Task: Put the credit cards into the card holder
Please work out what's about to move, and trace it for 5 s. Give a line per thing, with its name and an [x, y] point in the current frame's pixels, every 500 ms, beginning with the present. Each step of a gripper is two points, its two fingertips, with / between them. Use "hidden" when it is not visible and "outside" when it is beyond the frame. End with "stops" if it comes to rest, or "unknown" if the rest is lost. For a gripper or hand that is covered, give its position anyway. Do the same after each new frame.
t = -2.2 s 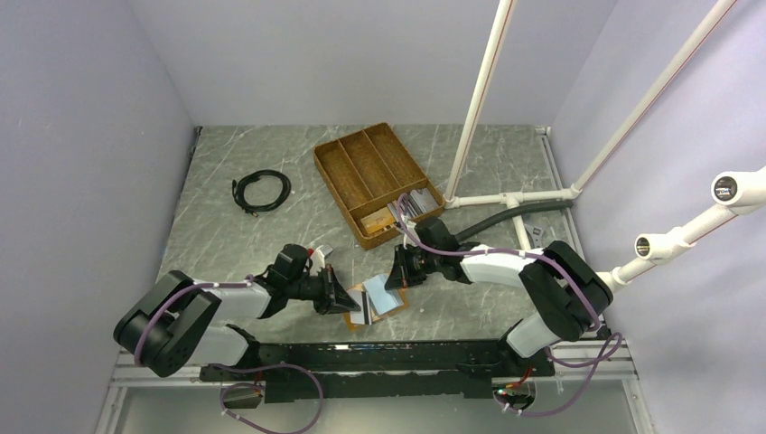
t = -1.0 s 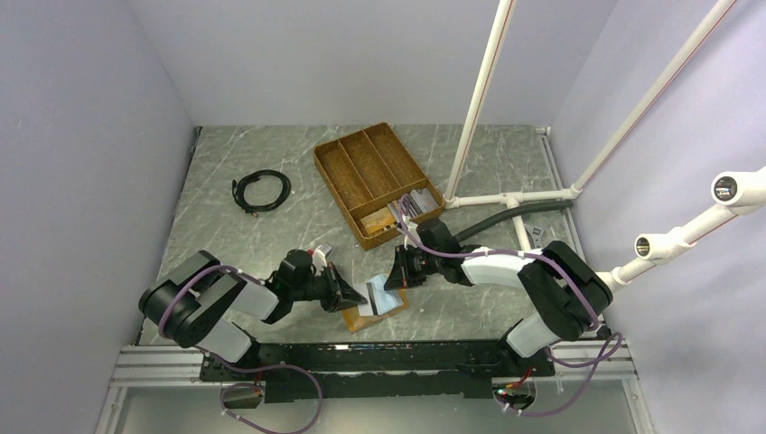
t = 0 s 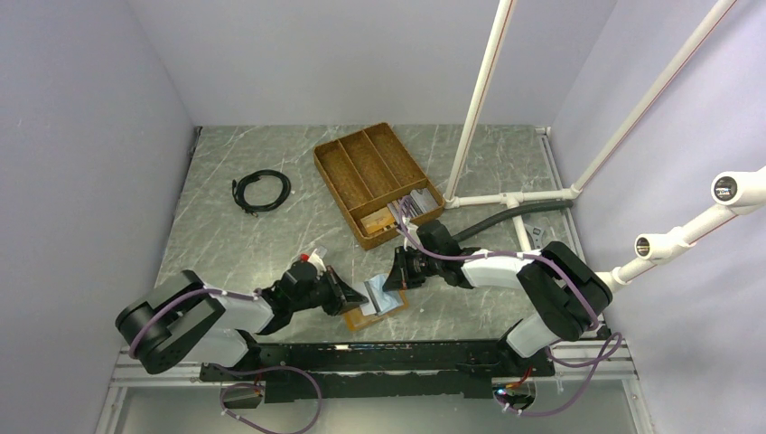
silver card with black stripe: [370, 299] [375, 296] [376, 296] [381, 295] [386, 295] [387, 295] hidden [389, 295] [386, 296] [390, 295] [403, 294]
orange leather card holder: [372, 301] [372, 301] [373, 301] [375, 299] [377, 298] [377, 299] [376, 299] [378, 298] [376, 299] [382, 298] [399, 293]
robot's left gripper: [367, 298]/[367, 298] [372, 297]/[372, 297] [369, 301]/[376, 294] [376, 298]/[394, 286] [378, 298]/[400, 295] [379, 302]/[402, 303] [373, 302]/[398, 307] [381, 294]/[406, 299] [333, 298]/[364, 295] [348, 308]/[371, 296] [389, 279]/[407, 272]
robot's right gripper: [384, 289]/[384, 289] [386, 289]/[386, 289] [397, 296]/[400, 296] [400, 299]/[401, 299] [401, 299]/[401, 299] [404, 297]/[404, 297] [403, 297]/[404, 296] [403, 297]/[404, 297] [403, 291]/[416, 287] [404, 287]/[419, 285] [420, 276]/[434, 275]

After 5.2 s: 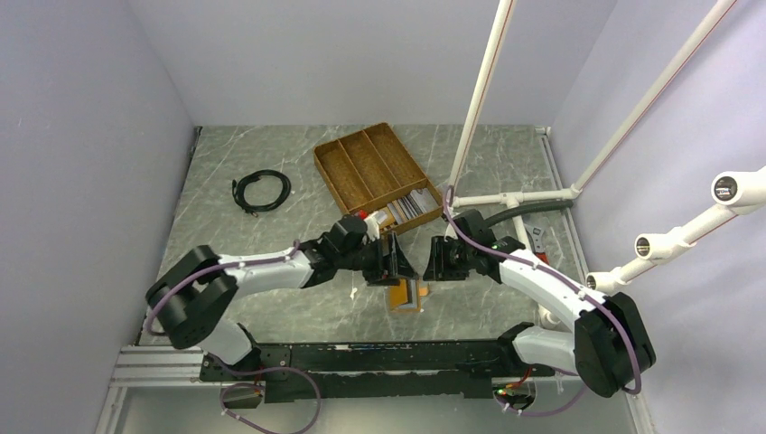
robot's left gripper: [399, 282]/[417, 276] [408, 287]/[412, 285] [408, 290]/[408, 290] stops

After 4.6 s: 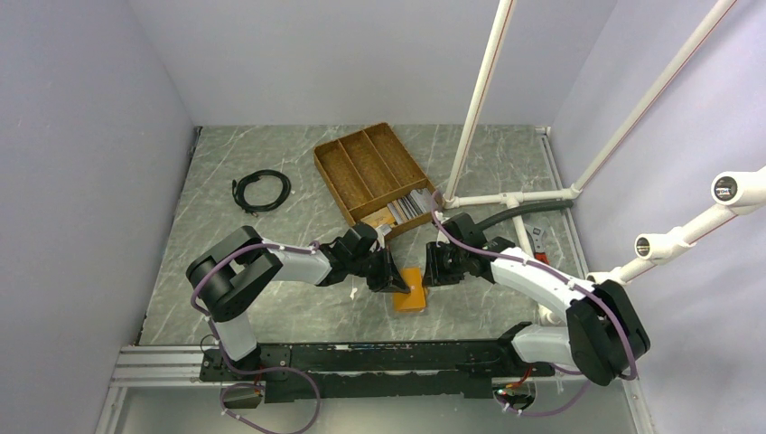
orange leather card holder: [408, 289] [408, 289] [408, 289] [408, 289] [408, 289] [407, 290] [407, 289] [408, 290] [408, 290] [406, 291] [386, 289]
robot's left gripper: [409, 290]/[409, 290] [408, 290]/[408, 290] [408, 290]/[408, 290] [408, 290]/[408, 290] [408, 291]/[408, 291] [407, 291]/[407, 291] [389, 290]/[399, 287] [366, 282]/[386, 277] [353, 278]/[374, 272] [337, 277]/[359, 271] [318, 271]/[341, 264]
robot's right gripper: [423, 283]/[430, 283] [426, 284]/[426, 284] [422, 282]/[422, 282] [415, 284]/[415, 284] [412, 285]/[412, 285] [409, 287]/[409, 287] [399, 284]/[405, 285] [404, 260]/[432, 257] [397, 285]/[431, 283] [390, 293]/[417, 288] [386, 294]/[409, 287]

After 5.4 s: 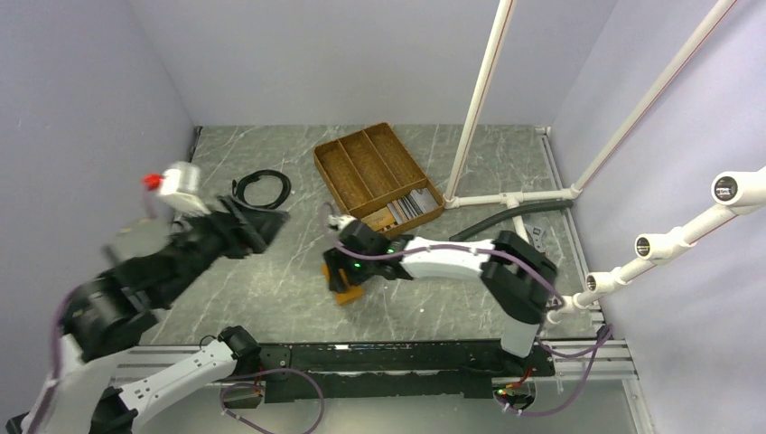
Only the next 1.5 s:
orange leather card holder: [342, 282] [294, 294] [253, 311] [244, 314]
robot's left gripper: [264, 215]/[289, 211] [221, 204]/[249, 204] [232, 199]/[261, 199] [217, 175]/[248, 176]
robot's right gripper: [331, 288]/[350, 277] [244, 315]/[255, 295] [262, 312]/[281, 282] [362, 230]/[398, 205]

